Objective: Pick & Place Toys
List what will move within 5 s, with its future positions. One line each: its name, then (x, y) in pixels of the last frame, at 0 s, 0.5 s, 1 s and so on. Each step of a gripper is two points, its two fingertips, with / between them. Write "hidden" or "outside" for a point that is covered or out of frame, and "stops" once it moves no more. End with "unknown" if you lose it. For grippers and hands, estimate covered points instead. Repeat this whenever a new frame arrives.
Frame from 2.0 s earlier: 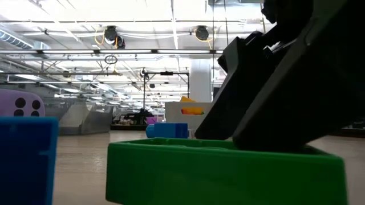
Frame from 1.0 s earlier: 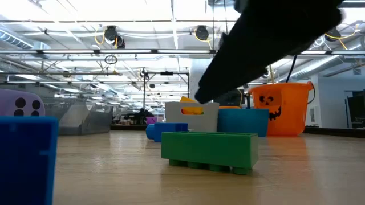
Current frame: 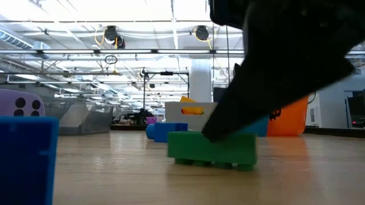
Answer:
green toy brick: (212, 150) (217, 149) (220, 148) hidden hidden hidden hidden hidden hidden hidden hidden
robot's left gripper: outside outside outside outside outside outside outside outside (138, 2)/outside (54, 40)/(61, 21) (17, 41)/(42, 33)
robot's right gripper: (205, 125)/(209, 129) (213, 148)/(214, 145) (226, 156)/(223, 150) outside (194, 27)/(197, 31) (191, 95)/(195, 97) (189, 99)/(196, 103) (179, 11)/(184, 28) outside outside/(201, 10) (203, 5)/(204, 29)

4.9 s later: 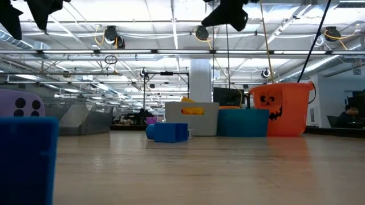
robot's left gripper: (19, 42)/(43, 34) (13, 47)/(35, 41) (3, 48)/(32, 40) outside/(30, 50) outside/(25, 78) outside/(29, 94) outside/(33, 96) outside/(23, 110) outside/(24, 109) outside/(21, 111) outside/(16, 110)
robot's right gripper: outside/(203, 22) (205, 10)/(205, 36) stops

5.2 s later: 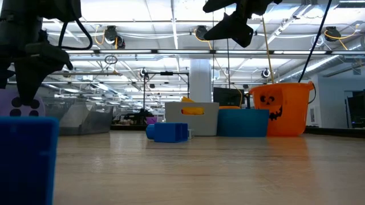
large purple die: (15, 112) (53, 70) hidden hidden hidden hidden hidden hidden hidden hidden hidden
robot's left gripper: outside/(17, 108) (21, 81)/(51, 70) (103, 20)/outside outside outside outside outside outside outside outside outside
robot's right gripper: (204, 10)/(205, 36) outside/(197, 27) outside outside outside outside outside outside outside outside outside

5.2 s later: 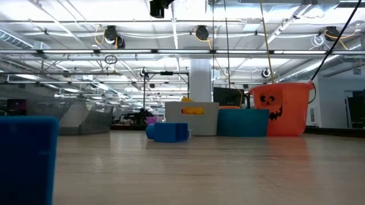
large purple die: hidden hidden hidden hidden hidden hidden (233, 48) (237, 77) (240, 95) (244, 103) (247, 108)
robot's right gripper: outside outside outside outside outside outside (230, 37)/(229, 43) (235, 72)/(228, 77) (239, 88)/(232, 91) (245, 99)/(238, 101) (247, 103)/(240, 103)

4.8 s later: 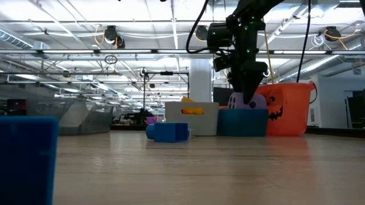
large purple die: (247, 109) (246, 108) (246, 108) (243, 107) (239, 107) (236, 106) (236, 106) (234, 107) (233, 107) stops
robot's left gripper: outside outside outside (182, 24)/outside (157, 59)/(167, 42) (169, 77)/(173, 71) (195, 85)/(199, 79) (214, 81)/(218, 77) (227, 84)/(232, 81) (221, 90)/(225, 88) (220, 100)/(224, 98)
robot's right gripper: (247, 103)/(240, 103) (247, 103)/(239, 103) (246, 101)/(238, 104) (246, 102)/(237, 104) (239, 101)/(232, 103) (235, 101)/(229, 102) (233, 99)/(225, 104) (231, 102)/(224, 107) (235, 101)/(226, 107) (227, 98)/(218, 105) (225, 96)/(216, 103)

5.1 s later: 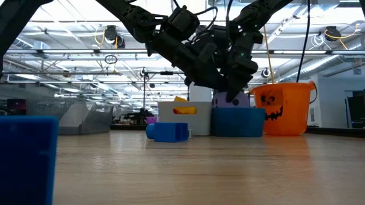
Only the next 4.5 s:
large purple die: (231, 106) (230, 106) (231, 105) (231, 105) (229, 115) (229, 118) stops
robot's left gripper: (220, 100)/(223, 98) (218, 102)/(221, 100) (216, 105)/(219, 102) (220, 100)/(224, 98) (217, 105)/(220, 104) (221, 95)/(225, 94) (213, 40)/(216, 36) outside outside outside
robot's right gripper: (223, 96)/(215, 103) (222, 94)/(213, 100) (223, 94)/(215, 101) (221, 89)/(215, 100) (212, 72)/(209, 83) (213, 62)/(210, 73) (219, 39)/(217, 48) (214, 16)/(217, 34) outside/(204, 14) outside/(194, 12)

